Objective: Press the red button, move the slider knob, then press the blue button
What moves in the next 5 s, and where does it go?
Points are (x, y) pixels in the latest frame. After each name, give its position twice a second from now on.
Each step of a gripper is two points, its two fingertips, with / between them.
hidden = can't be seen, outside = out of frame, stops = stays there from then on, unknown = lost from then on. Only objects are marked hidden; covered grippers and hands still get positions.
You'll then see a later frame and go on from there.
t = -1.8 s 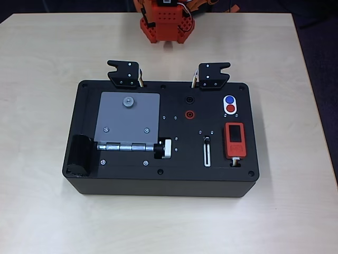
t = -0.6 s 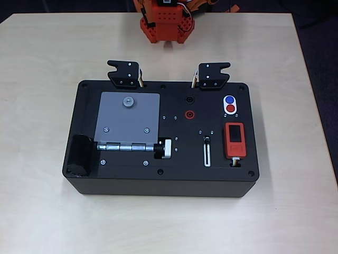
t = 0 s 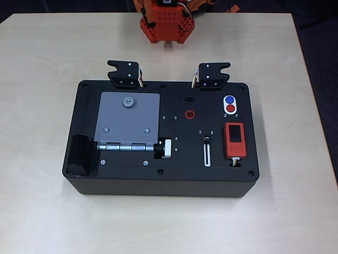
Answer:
gripper: outside outside outside outside (224, 11)/(224, 11) (216, 61)/(213, 61) (222, 84)/(211, 86) (229, 85)/(177, 95) (227, 96)/(165, 108) (226, 101)/(160, 115) (228, 106)/(161, 119)

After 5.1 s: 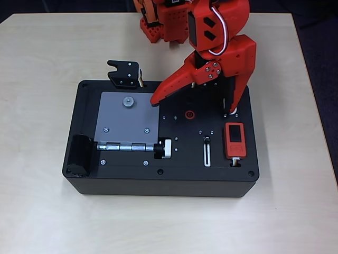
gripper: (229, 105)/(161, 119) (235, 103)/(167, 117) (233, 102)/(168, 115) (233, 97)/(170, 111) (233, 101)/(170, 115) (233, 102)/(171, 115) (233, 103)/(171, 116) (232, 104)/(171, 117) (229, 102)/(176, 113) (217, 118)/(215, 118) (212, 125)/(212, 125)

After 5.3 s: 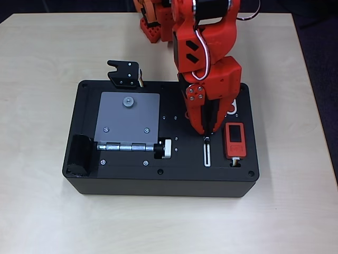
black slider knob: (207, 141) (207, 143) (207, 148) (208, 154) (208, 159) stops
gripper: (213, 130)/(213, 130) (212, 137)/(212, 137) (210, 143)/(210, 143) (210, 151)/(210, 151) (208, 158)/(208, 158) (212, 147)/(212, 147) (223, 127)/(187, 130) (228, 100)/(172, 103) (234, 103)/(175, 115) (238, 113)/(201, 121) (244, 97)/(166, 109)

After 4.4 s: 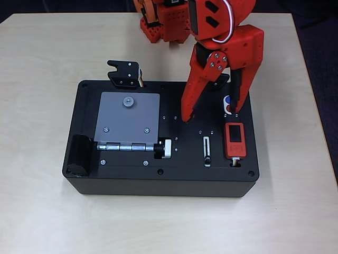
gripper: (235, 113)/(196, 122) (247, 100)/(173, 114) (233, 85)/(152, 94) (235, 81)/(155, 89) (234, 81)/(155, 88) (232, 84)/(155, 91) (234, 84)/(158, 92) (232, 84)/(156, 91) (231, 86)/(156, 93) stops

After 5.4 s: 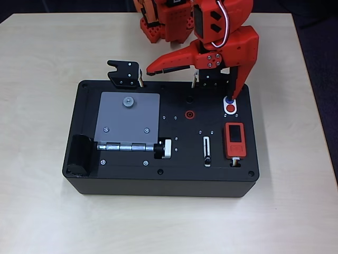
gripper: (231, 85)/(156, 94) (231, 85)/(155, 99) (206, 88)/(185, 91) (194, 75)/(194, 75) (181, 63)/(180, 63) (173, 68)/(173, 68) (171, 72)/(171, 72) (175, 39)/(175, 39) outside outside outside

